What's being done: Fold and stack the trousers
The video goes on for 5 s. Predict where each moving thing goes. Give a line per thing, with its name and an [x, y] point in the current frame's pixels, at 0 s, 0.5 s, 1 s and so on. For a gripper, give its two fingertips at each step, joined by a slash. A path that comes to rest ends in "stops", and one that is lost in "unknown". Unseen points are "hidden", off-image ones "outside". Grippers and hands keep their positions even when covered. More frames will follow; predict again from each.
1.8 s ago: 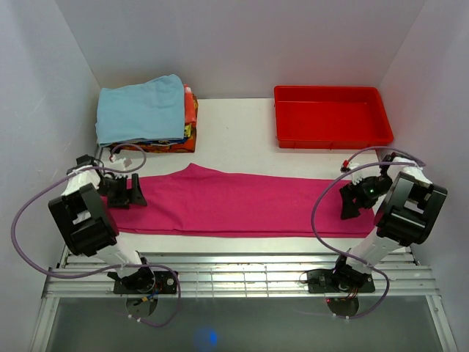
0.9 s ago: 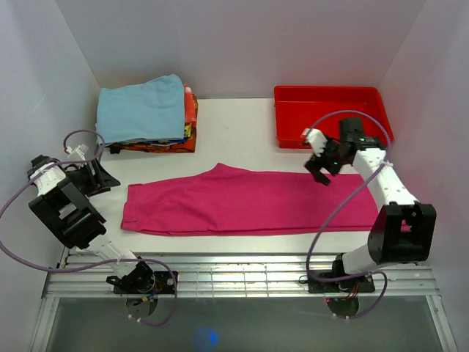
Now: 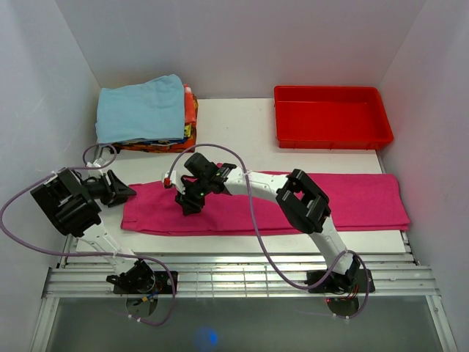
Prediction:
magenta trousers: [262, 203] [261, 203] [256, 202] [252, 202] [241, 201] [228, 200] [228, 200] [229, 196] [237, 192] [219, 193] [214, 195]
robot's left gripper: [130, 198]/[136, 192] [133, 180]/[133, 180] [121, 183]/[126, 176] [128, 171]/[141, 171] [130, 199]/[140, 193] [110, 198]/[121, 192] [110, 198]/[121, 192] [114, 195]/[128, 188] [111, 180]/[129, 178] [128, 205]/[145, 200] [129, 204]/[145, 197]
robot's right gripper: [184, 214]/[184, 206] [183, 211]/[184, 208] [179, 219]/[180, 205] [252, 153]/[266, 138] [344, 169]/[367, 165] [353, 204]/[371, 205] [355, 213]/[363, 214] [363, 197]/[364, 197] [356, 168]/[356, 168] [266, 177]/[266, 177] [238, 189]/[239, 189]

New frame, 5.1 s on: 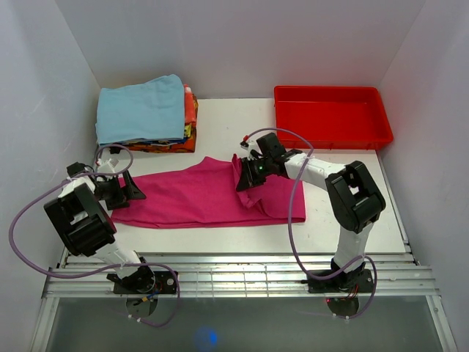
magenta trousers: [213, 195] [211, 195] [210, 195] [210, 195] [210, 195] [210, 195] [211, 195] [211, 195] [210, 196] [208, 198] [244, 194]
robot's left gripper: [129, 204]/[145, 197] [129, 205]/[145, 198] [129, 204]/[145, 198] [125, 194]/[142, 190] [201, 182]/[209, 185] [215, 202]/[223, 201] [195, 185]/[210, 187] [122, 193]/[138, 186] [115, 208]/[128, 198] [113, 208]/[126, 199] [123, 207]/[134, 205]
robot's right gripper: [237, 189]/[238, 189] [226, 191]/[227, 191] [220, 199]/[222, 199] [218, 174]/[231, 170] [291, 188]/[296, 189] [290, 210]/[294, 212] [301, 188]/[318, 185] [298, 188]/[308, 188] [288, 192]/[295, 193] [295, 201]/[295, 201] [327, 184]/[328, 184]

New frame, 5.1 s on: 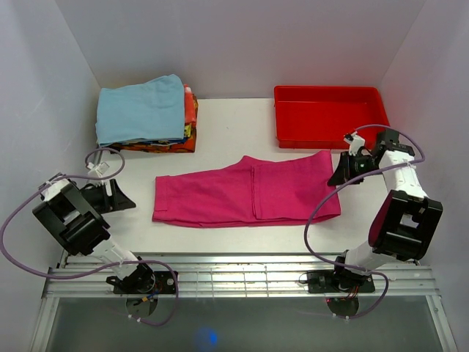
magenta trousers: [252, 193] [242, 193] [235, 193] [239, 192] [238, 193] [236, 192] [235, 191] [233, 191] [229, 191] [224, 191] [224, 191]
robot's left gripper: [125, 207]/[136, 204] [151, 200]/[156, 198] [167, 199]/[167, 199] [190, 200]/[190, 200] [195, 203]/[195, 203] [195, 203]/[195, 203] [195, 203]/[195, 203] [195, 204]/[195, 203] [168, 196]/[175, 190] [164, 175]/[169, 174] [187, 201]/[191, 199]
robot's right gripper: [328, 183]/[328, 183] [300, 167]/[301, 167] [262, 167]/[262, 167] [231, 167]/[231, 167] [205, 181]/[206, 181] [198, 190]/[199, 190] [192, 191]/[192, 191] [189, 192]/[189, 192] [176, 190]/[186, 190] [182, 174]/[194, 169] [241, 210]/[247, 206]

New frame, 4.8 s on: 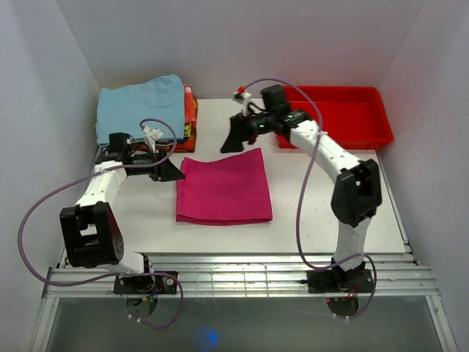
robot's left gripper: [180, 175]/[185, 176] [184, 206]/[188, 202] [178, 174]/[182, 173] [185, 180]/[188, 175] [137, 153]/[149, 149] [131, 178]/[142, 170] [145, 199]/[151, 184] [165, 205]/[174, 189] [169, 192]/[176, 175] [190, 201]/[198, 185] [197, 192]/[200, 186]
robot's right gripper: [219, 153]/[228, 144] [244, 211]/[251, 211] [236, 164]/[242, 159] [242, 168]/[250, 166] [221, 173]/[228, 154] [201, 227]/[203, 206] [202, 211]/[202, 210] [199, 196]/[200, 194] [198, 200]/[198, 199] [195, 199]/[196, 197] [194, 196]/[195, 195]

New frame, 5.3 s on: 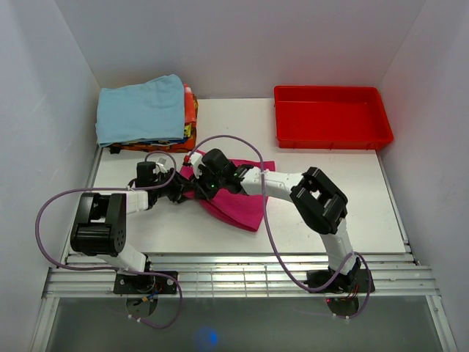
magenta trousers: [230, 189] [231, 184] [236, 174] [233, 178] [231, 178] [231, 177] [233, 161] [225, 131] [209, 103] [193, 79] [193, 65]
robot's left gripper: [197, 192]/[200, 186] [197, 180]/[202, 176] [213, 161]/[220, 161] [200, 182]/[205, 178] [194, 190]/[202, 182] [197, 187]/[200, 185] [210, 157]/[213, 157] [207, 114]/[211, 115] [191, 84]/[195, 85] [186, 62]/[190, 64] [177, 52]/[181, 55]
robot's right gripper: [194, 197]/[196, 195] [245, 157]/[259, 144] [259, 166]/[274, 155] [239, 184]/[250, 170] [224, 193]/[237, 179] [224, 193]/[237, 179] [251, 162]/[267, 151] [261, 166]/[277, 154] stops

